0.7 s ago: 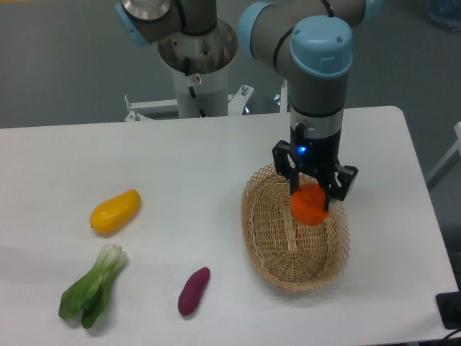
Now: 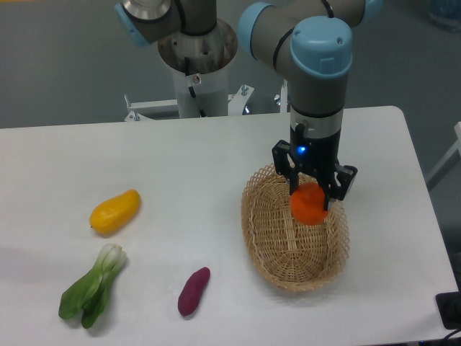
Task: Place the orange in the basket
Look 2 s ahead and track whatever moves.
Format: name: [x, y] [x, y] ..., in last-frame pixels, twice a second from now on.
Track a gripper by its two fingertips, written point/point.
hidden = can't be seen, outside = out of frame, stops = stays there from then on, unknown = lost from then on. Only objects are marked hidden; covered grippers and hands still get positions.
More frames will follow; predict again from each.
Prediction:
orange: [310, 204] [310, 208] [305, 224] [296, 235] [290, 241]
gripper: [323, 206]/[296, 194] [321, 206]/[295, 194] [322, 227]/[297, 215] [307, 238]/[284, 227] [300, 244]/[277, 232]

